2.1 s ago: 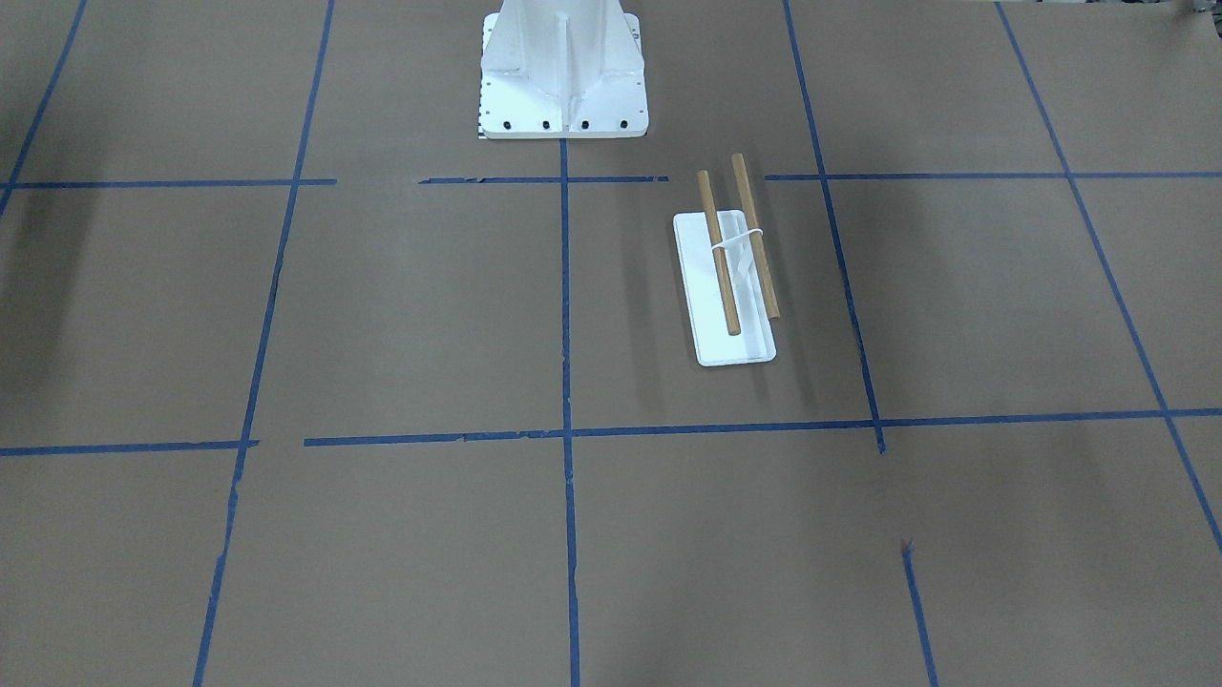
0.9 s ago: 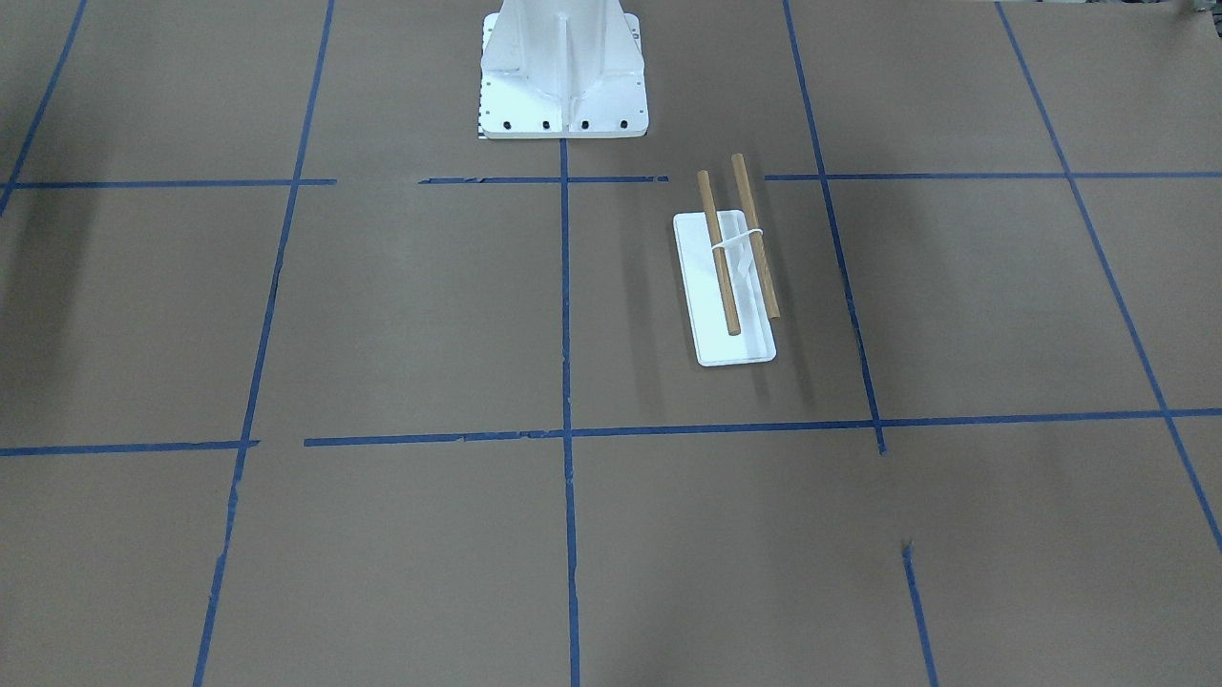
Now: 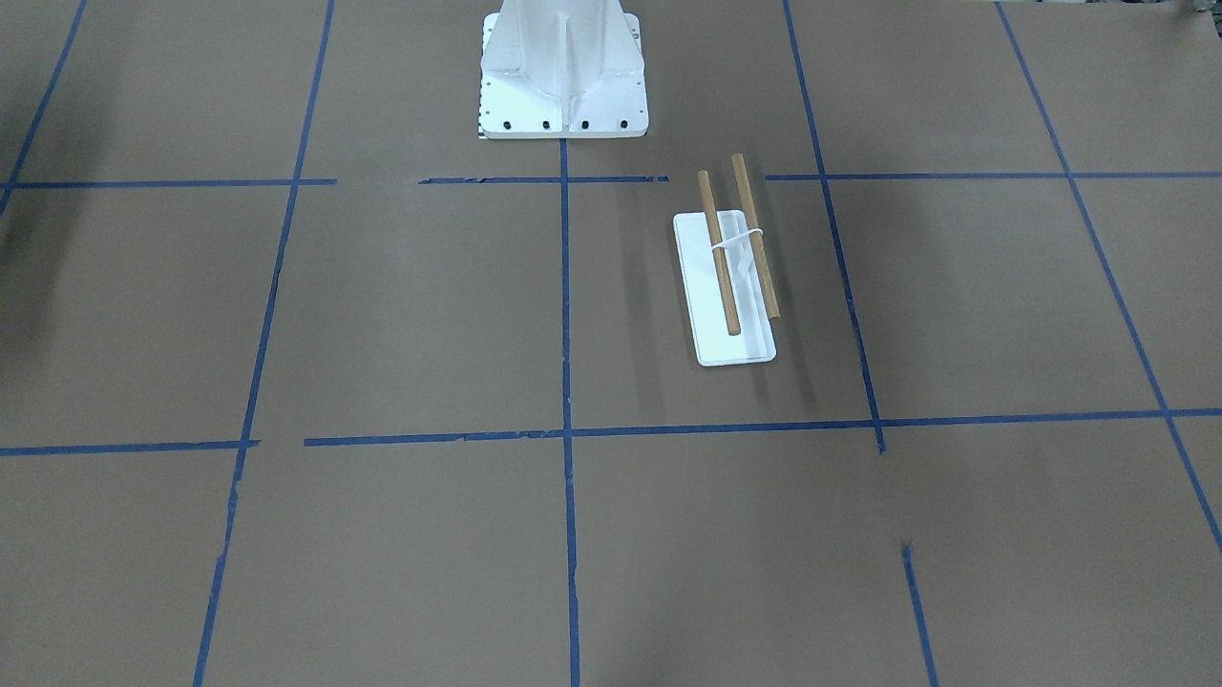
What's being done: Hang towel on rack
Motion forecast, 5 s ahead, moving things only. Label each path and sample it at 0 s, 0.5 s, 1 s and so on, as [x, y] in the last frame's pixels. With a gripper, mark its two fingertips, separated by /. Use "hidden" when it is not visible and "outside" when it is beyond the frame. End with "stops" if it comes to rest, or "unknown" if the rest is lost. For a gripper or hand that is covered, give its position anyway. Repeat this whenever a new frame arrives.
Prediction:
purple towel: hidden hidden hidden hidden hidden [10, 321] [48, 328] [158, 323] [319, 299] [453, 276] [486, 252]
robot's left gripper: outside outside outside outside outside outside outside/[1214, 207] outside/[1172, 232] [1048, 272]/[991, 256] [881, 281]/[825, 275] [735, 271]/[681, 265]
robot's right gripper: outside outside outside outside outside outside outside [112, 284]/[111, 285] [310, 244]/[309, 244] [424, 211]/[423, 212] [462, 185]/[461, 185]

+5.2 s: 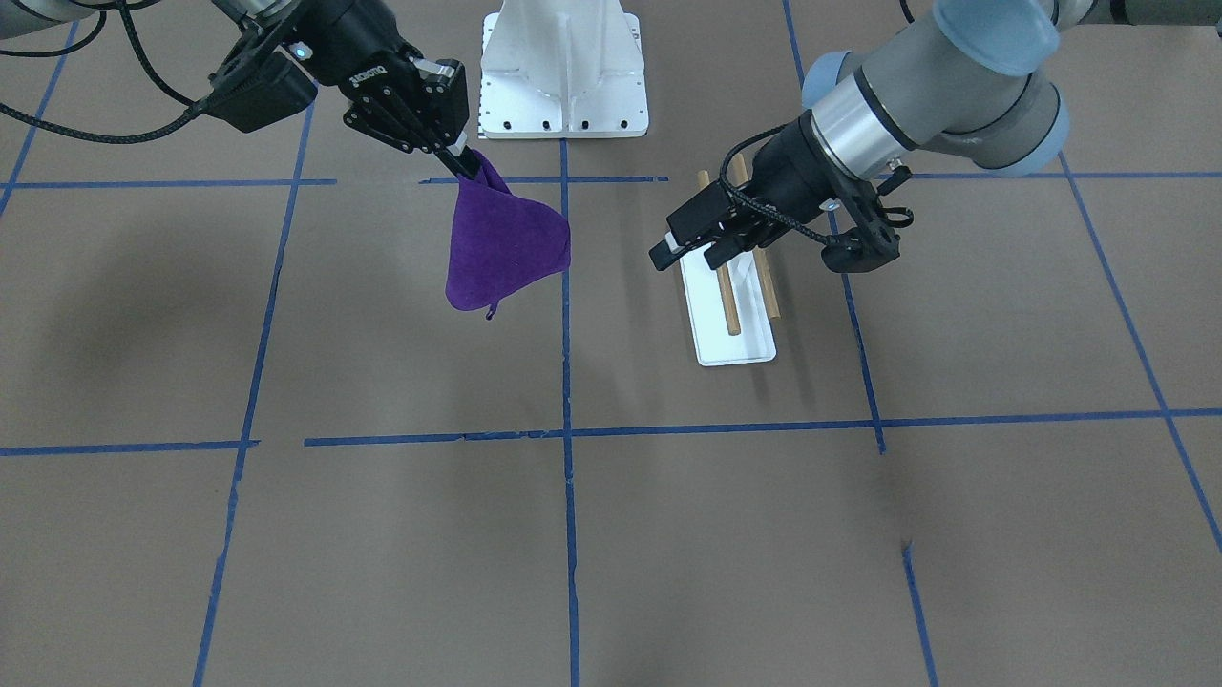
purple towel: [502, 240] [526, 235] [549, 230] [557, 226] [559, 222] [561, 218] [605, 226] [654, 236] [703, 246] [726, 246] [739, 244]
robot's left gripper: [705, 264]/[656, 262] [661, 234]/[620, 238] [635, 222]/[595, 227] [620, 224]/[585, 230] [598, 229]/[596, 229] [598, 225]/[597, 225] [592, 214]/[591, 214] [621, 204]/[621, 203] [714, 210]/[713, 210] [767, 221]/[766, 220] [790, 230]/[789, 230]
robot's right gripper: [473, 176]/[472, 176] [503, 165]/[502, 165] [535, 157]/[534, 157] [553, 144]/[551, 145] [552, 140]/[551, 141] [540, 143]/[530, 147] [506, 132]/[453, 152] [439, 163]/[377, 178] [391, 195]/[330, 203] stops

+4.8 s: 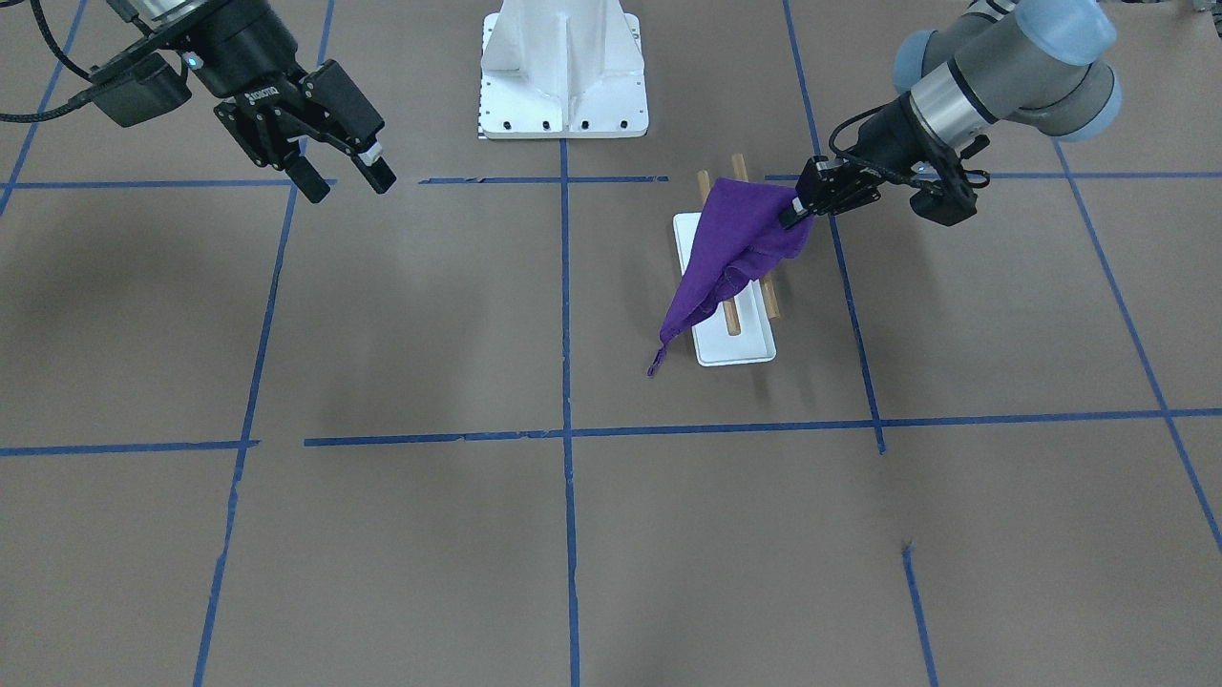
robot's left gripper: [782, 226]/[781, 225] [804, 238]/[803, 238] [812, 250]/[810, 250] [836, 258]/[802, 251] [892, 278]/[848, 267] [1076, 321]/[1014, 298] outside/[1220, 301] outside outside stops
robot's right gripper: [385, 191]/[324, 201] [382, 190]/[321, 200] [379, 190]/[318, 200] [369, 191]/[309, 200] [277, 219]/[217, 220] [54, 257]/outside outside outside outside outside outside

